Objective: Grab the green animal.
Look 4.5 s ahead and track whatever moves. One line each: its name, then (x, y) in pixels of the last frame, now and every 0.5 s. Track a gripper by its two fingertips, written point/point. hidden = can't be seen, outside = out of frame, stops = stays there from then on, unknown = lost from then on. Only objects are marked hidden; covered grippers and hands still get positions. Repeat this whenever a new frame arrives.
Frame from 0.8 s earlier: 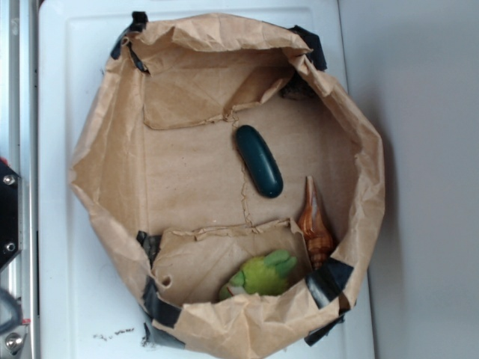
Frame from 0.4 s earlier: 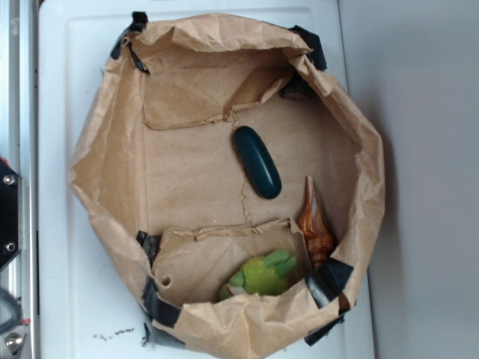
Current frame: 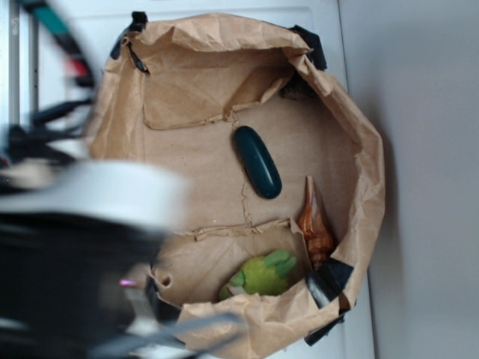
green plush animal: (260, 277) (260, 277) (260, 277) (260, 277) hidden hidden hidden hidden hidden (242, 157)
black robot gripper: (49, 187)/(75, 314) (114, 175)/(133, 293) (166, 164)/(180, 269) (197, 152)/(208, 241) (212, 196)/(219, 275) (228, 244)/(232, 313) (253, 251)/(255, 306) (257, 261)/(259, 296) (254, 218)/(258, 260) (256, 123)/(260, 172)

